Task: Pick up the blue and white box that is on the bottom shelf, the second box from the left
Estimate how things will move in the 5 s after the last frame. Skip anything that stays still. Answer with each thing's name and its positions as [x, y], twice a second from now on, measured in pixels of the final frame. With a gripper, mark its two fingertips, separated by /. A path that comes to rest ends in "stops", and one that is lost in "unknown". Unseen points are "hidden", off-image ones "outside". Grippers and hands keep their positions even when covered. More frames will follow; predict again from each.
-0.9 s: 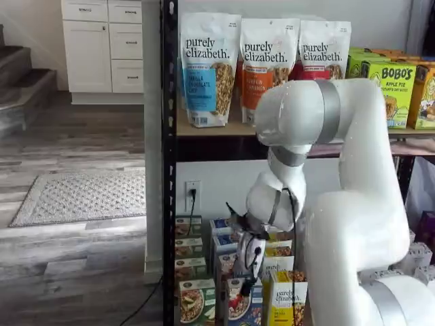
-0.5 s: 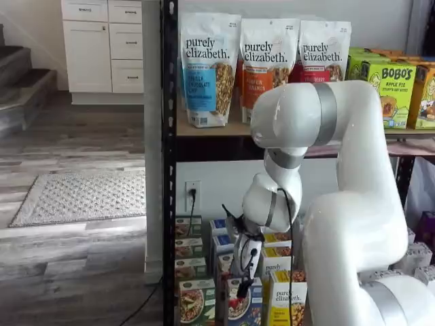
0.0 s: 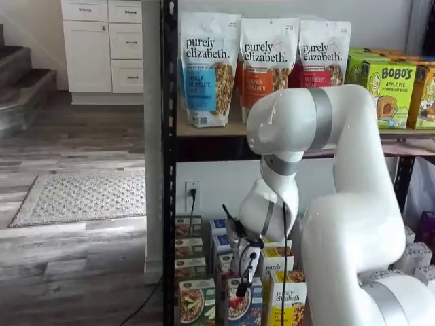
blue and white Flax Plus box: [243, 312] [243, 312] [243, 312] [243, 312] [243, 312] [243, 312] [243, 312] [244, 313] [245, 314] [245, 316] [247, 321]
white robot gripper with black fingers: [240, 296]/[234, 277] [241, 295]/[236, 277] [242, 297]/[237, 278] [242, 302]/[237, 282] [241, 304]/[237, 285] [242, 305]/[239, 289] [243, 304]/[241, 295] [243, 304]/[241, 296] [243, 304]/[241, 296] [244, 306]/[241, 298] [246, 310]/[243, 302]

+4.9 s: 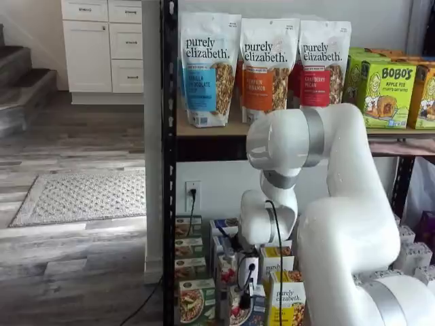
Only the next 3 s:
blue and white Flax Plus box: [246, 320] [250, 325] [253, 325] [257, 317] [261, 308] [265, 290] [269, 267]
white robot gripper with black fingers: [245, 308]/[242, 301] [249, 314]/[246, 306] [251, 323]/[249, 314] [256, 311]/[253, 303] [260, 299]/[257, 291] [265, 277]/[261, 269] [271, 248]/[266, 240]

